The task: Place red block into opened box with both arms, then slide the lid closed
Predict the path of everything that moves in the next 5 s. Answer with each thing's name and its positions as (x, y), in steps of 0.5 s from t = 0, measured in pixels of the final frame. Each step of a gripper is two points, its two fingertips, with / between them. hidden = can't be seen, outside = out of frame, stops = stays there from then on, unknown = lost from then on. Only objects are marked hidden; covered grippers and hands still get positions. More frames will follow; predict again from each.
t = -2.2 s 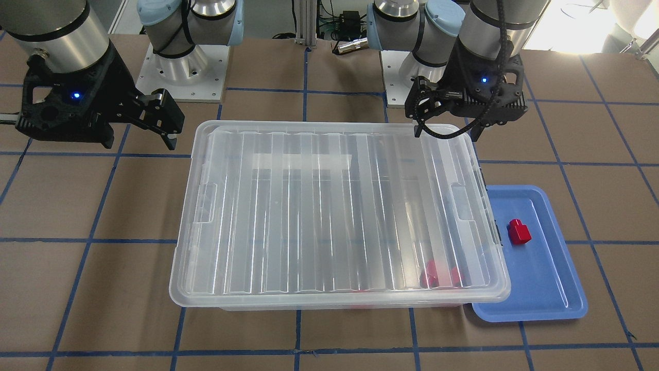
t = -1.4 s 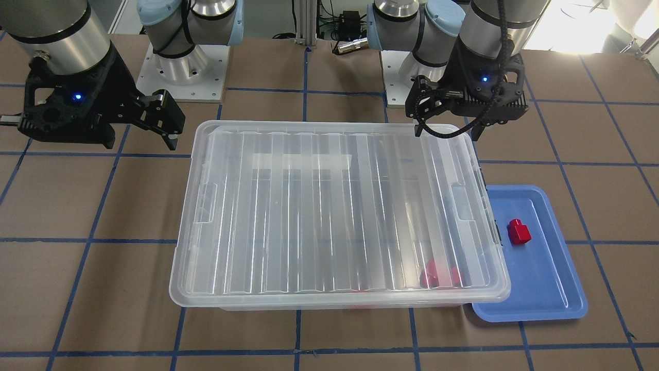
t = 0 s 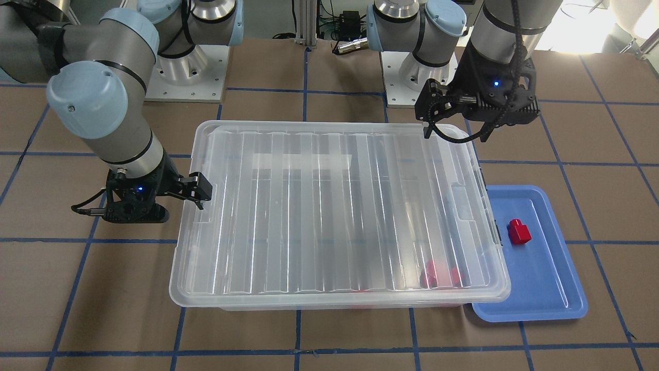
clear plastic lid: (336, 210) (322, 210) (291, 210) (258, 210) (247, 210) (237, 210) (227, 210) stops
red block: (519, 232) (519, 232) (519, 232) (519, 232) (521, 230) (524, 228) (526, 226) (503, 220) (478, 215) (457, 211) (441, 211)
robot's left gripper: (480, 140)/(429, 137) (554, 168)/(509, 168) (580, 206)/(542, 205) (565, 233)/(532, 233) (542, 239)/(509, 239) (527, 237)/(502, 237) (526, 233)/(513, 233) (551, 221)/(536, 220) (500, 210)/(483, 208) (448, 210)/(433, 209) (433, 214)/(418, 214)
robot's right gripper: (201, 204)/(155, 205) (186, 208)/(140, 207) (152, 211)/(105, 208) (116, 211)/(69, 206) (97, 210)/(50, 202) (91, 209)/(44, 201) (85, 206)/(38, 197) (76, 202)/(27, 193) (117, 152)/(63, 149) (178, 135)/(125, 132) (179, 136)/(125, 133)

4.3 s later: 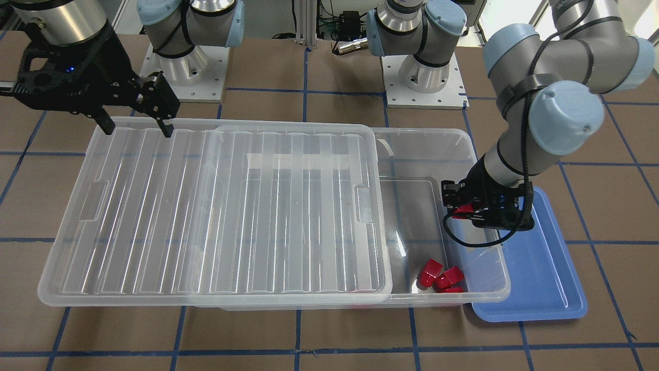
clear plastic lid: (226, 210) (226, 210) (226, 210) (226, 210) (226, 210) (226, 210) (226, 210) (229, 210) (246, 210) (278, 210) (310, 210)
red block: (463, 211) (447, 211) (431, 210) (421, 211) stops
robot's left gripper: (466, 211)/(450, 210) (434, 212)/(420, 211) (430, 213)/(416, 212) (424, 209)/(411, 209) (435, 213)/(408, 213) (460, 193)/(418, 192) (476, 154)/(427, 151) (478, 146)/(428, 142) (484, 145)/(434, 142) stops
robot's right gripper: (165, 135)/(112, 132) (181, 136)/(128, 133) (170, 140)/(114, 136) (163, 146)/(107, 140) (104, 152)/(46, 145) (24, 152)/outside (32, 174)/outside (63, 190)/(17, 188) (98, 197)/(56, 196) (142, 204)/(99, 201) (169, 207)/(127, 201)

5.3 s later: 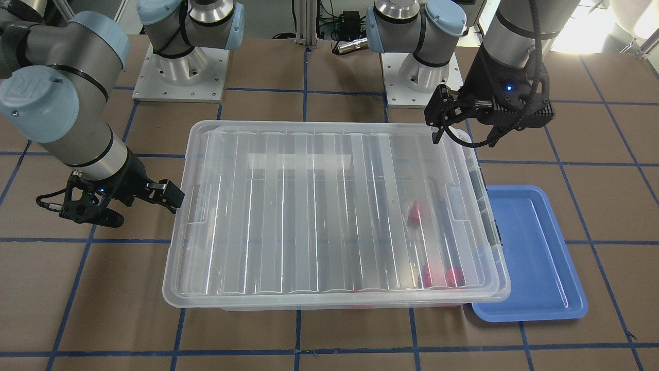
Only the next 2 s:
robot's right gripper: (175, 209)/(134, 202) (166, 209)/(121, 202) (148, 159)/(94, 152) (168, 131)/(112, 127) (173, 122)/(118, 119)

